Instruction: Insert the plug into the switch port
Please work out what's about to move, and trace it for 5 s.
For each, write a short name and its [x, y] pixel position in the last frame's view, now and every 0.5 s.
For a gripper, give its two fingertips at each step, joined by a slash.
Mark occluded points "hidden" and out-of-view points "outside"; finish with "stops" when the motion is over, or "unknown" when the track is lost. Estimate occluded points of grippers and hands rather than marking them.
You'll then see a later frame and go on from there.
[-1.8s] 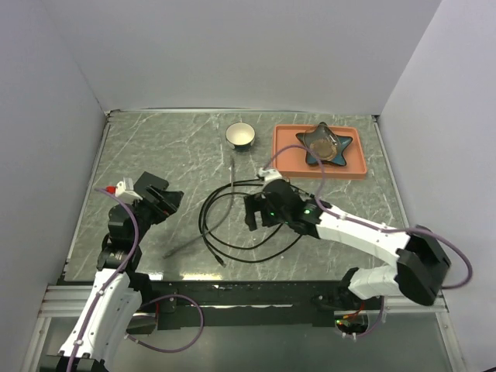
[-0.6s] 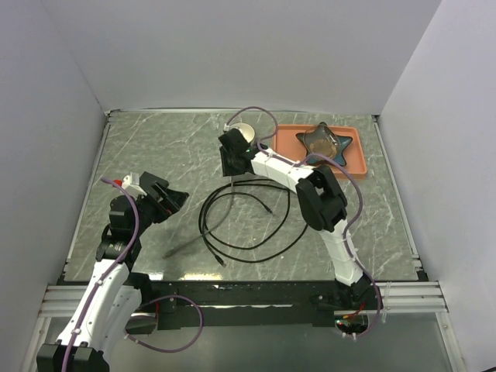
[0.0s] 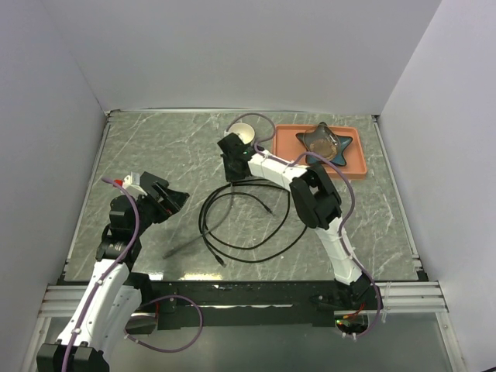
grey network cable: [219, 219] [232, 201] [287, 151] [282, 196] [256, 226] [240, 236] stops
robot's left gripper: [171, 203]/[187, 194] [170, 204]/[186, 195] [170, 205]/[186, 196] [171, 203]/[187, 195] [181, 203]/[194, 198] [184, 197]/[193, 198] [188, 198]/[194, 200] [188, 198]/[194, 200] [191, 200]/[195, 201] stops
robot's right gripper: [230, 180]/[233, 180] [234, 164]/[234, 164] [317, 80]/[317, 80] [271, 140]/[271, 140] [231, 209]/[231, 209] [223, 218]/[223, 218] [221, 223]/[221, 223] stops

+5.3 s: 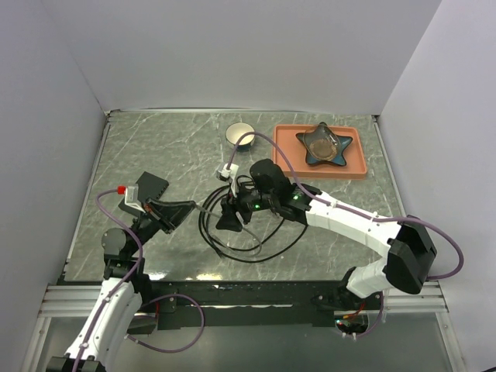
grey network cable: [239, 236] [238, 242] [237, 243] [237, 243] [237, 243] [239, 245] [242, 248] [246, 246] [251, 243] stops
robot's left gripper: [194, 202]/[194, 203] [200, 212]/[201, 212] [203, 215]/[203, 215] [203, 215]/[203, 215] [203, 214]/[203, 215] [185, 192]/[196, 197] [178, 199]/[193, 192] [178, 202]/[194, 193] [144, 181]/[166, 165] [117, 193]/[133, 174] [133, 182]/[149, 165]
robot's right gripper: [216, 227]/[221, 213] [206, 223]/[209, 208] [203, 222]/[205, 212] [204, 223]/[206, 215] [206, 221]/[206, 221] [214, 212]/[214, 212] [226, 218]/[227, 217] [231, 211]/[232, 210] [243, 202]/[244, 201] [246, 207]/[247, 206] [247, 212]/[248, 211]

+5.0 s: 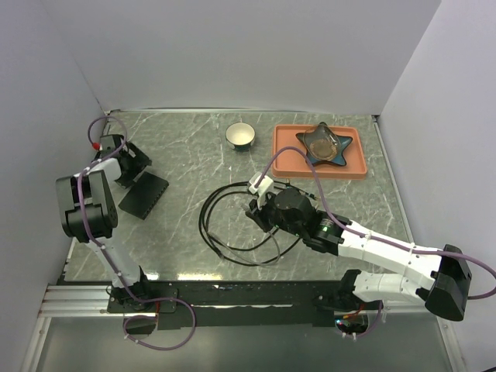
coiled black cable: [251, 222] [250, 222] [250, 224] [250, 225] [251, 225] [257, 227] stops
black network switch: [144, 195] [150, 207] [150, 210] [151, 210] [161, 212] [179, 226] [179, 226] [179, 226] [178, 221] [177, 213] [176, 207]
robot's left gripper: [134, 181]/[150, 164] [150, 186]/[166, 170] [133, 193]/[150, 175] [120, 210]/[133, 191] [134, 205]/[138, 199] [150, 220]/[157, 211] [162, 196]/[165, 194] [204, 237]/[204, 237] [200, 235]/[200, 235] [200, 220]/[200, 220] [197, 201]/[197, 201]
robot's right gripper: [248, 212]/[248, 211] [247, 215]/[248, 214] [245, 220]/[246, 219] [244, 224]/[244, 223] [243, 225]/[244, 224] [239, 226]/[239, 225] [235, 222]/[235, 221] [245, 209]/[246, 209] [250, 205]/[251, 204] [250, 206]/[251, 206] [250, 210]/[251, 209]

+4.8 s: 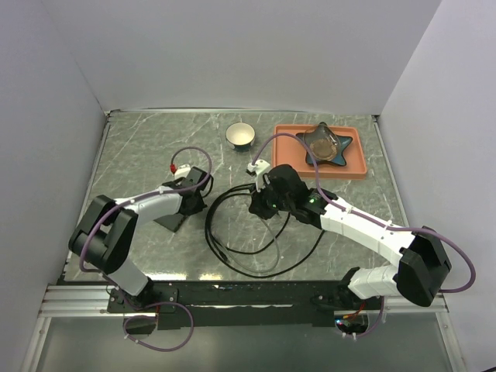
grey network cable: [257, 246] [257, 247] [247, 250] [236, 246] [229, 244] [224, 246] [222, 263] stops
coiled black cable: [260, 227] [260, 227] [260, 227] [257, 228] [254, 229] [250, 231] stops
robot's left gripper: [195, 209]/[195, 209] [199, 187]/[200, 186] [145, 196]/[155, 186] [151, 202]/[160, 193] [156, 198]/[165, 191] [159, 198]/[168, 191] [161, 197]/[169, 190] [162, 197]/[170, 190] stops
robot's right gripper: [251, 209]/[252, 208] [248, 213]/[248, 212] [227, 217]/[228, 217] [203, 224]/[204, 223] [193, 225]/[194, 224] [191, 229]/[192, 228] [190, 227]/[190, 226] [189, 225]/[190, 225] [189, 224]/[190, 224] [188, 223]/[189, 222] [190, 220]/[190, 219]

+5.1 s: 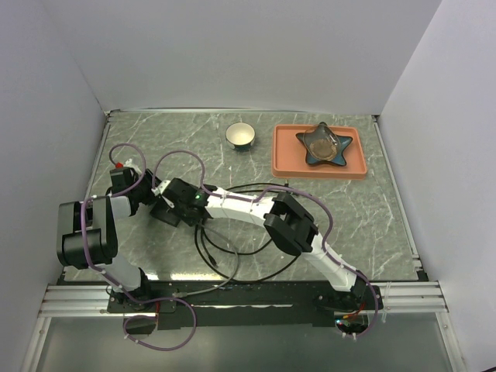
black network switch: [173, 202] [173, 201] [172, 200] [172, 200] [171, 200] [170, 200] [170, 199] [173, 198] [172, 197] [175, 192] [181, 190]
robot's left gripper: [164, 193]/[171, 188] [164, 192]/[171, 187] [164, 191]/[172, 186] [165, 190]/[172, 185] [165, 189]/[172, 184] [165, 189]/[172, 184] [166, 189]/[173, 183] [166, 189]/[174, 183] [168, 186]/[174, 182] [173, 181]/[178, 178] [182, 180]/[187, 178]
robot's right gripper: [190, 219]/[191, 219] [188, 221]/[188, 220] [186, 220]/[187, 220] [186, 220]/[187, 219] [184, 220]/[185, 219] [184, 220]/[185, 219] [185, 218]/[186, 217] [187, 216]/[188, 215] [186, 215]/[187, 214] [188, 211]/[189, 210] [195, 211]/[196, 210]

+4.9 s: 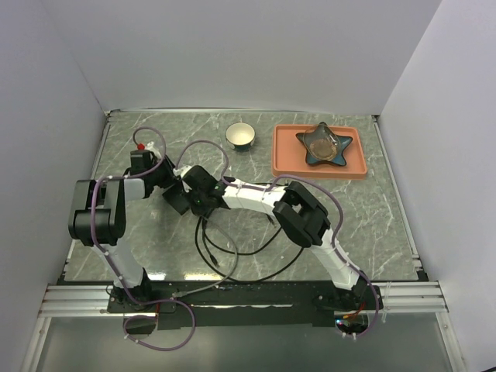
grey network cable: [221, 258] [222, 258] [222, 258] [224, 259] [224, 260] [224, 259] [225, 260] [232, 249] [243, 227] stops
black network switch: [181, 190] [182, 191] [183, 191] [185, 192] [187, 192] [188, 192] [188, 192] [188, 192] [177, 192] [170, 195] [168, 197]
robot's left gripper: [182, 180]/[187, 177] [186, 180]/[190, 179] [185, 183]/[188, 181] [184, 187]/[186, 186] [186, 188]/[188, 187] [186, 188]/[188, 187] [183, 188]/[192, 183] [169, 202]/[184, 193] [155, 202]/[175, 187] [154, 205]/[174, 189] [153, 201]/[171, 183]
robot's right gripper: [195, 210]/[196, 210] [196, 212]/[197, 211] [197, 212]/[198, 211] [201, 213]/[203, 213] [203, 213]/[204, 213] [203, 213]/[204, 212] [203, 214]/[206, 213] [200, 207]/[210, 202] [191, 203]/[201, 197] [182, 211]/[192, 205] [164, 213]/[177, 204]

